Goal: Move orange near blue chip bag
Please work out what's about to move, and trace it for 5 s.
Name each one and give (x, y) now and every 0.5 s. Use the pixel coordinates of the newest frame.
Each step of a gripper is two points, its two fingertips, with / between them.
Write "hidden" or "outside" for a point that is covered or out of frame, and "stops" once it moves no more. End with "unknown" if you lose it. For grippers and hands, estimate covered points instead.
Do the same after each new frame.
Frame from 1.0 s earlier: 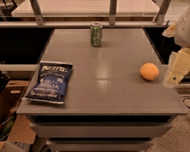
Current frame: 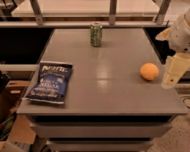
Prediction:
orange: (149, 72) (149, 72) (149, 72) (149, 72) (149, 72) (149, 69) (150, 67) (148, 64) (144, 64) (123, 63) (97, 63)
robot gripper: (166, 87)/(156, 38) (167, 87)/(152, 43) (167, 88)/(151, 48) (165, 88)/(148, 53) (158, 86)/(144, 57) (153, 80)/(144, 60) (152, 77)/(146, 59) (150, 74)/(143, 57) (147, 74)/(139, 56) (128, 73)/(117, 55) (105, 72)/(91, 55)

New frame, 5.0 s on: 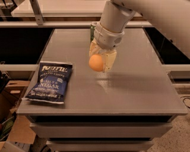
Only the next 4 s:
orange: (97, 63) (96, 64) (88, 68) (80, 73) (74, 76) (73, 76) (72, 76) (71, 73) (73, 72)
robot gripper: (105, 72)/(91, 55) (103, 72)/(89, 56) (96, 77)/(82, 61) (87, 82)/(74, 65) (80, 85)/(69, 67) (77, 86)/(68, 68) (76, 85)/(67, 67) (76, 85)/(65, 63) (82, 90)/(62, 54)

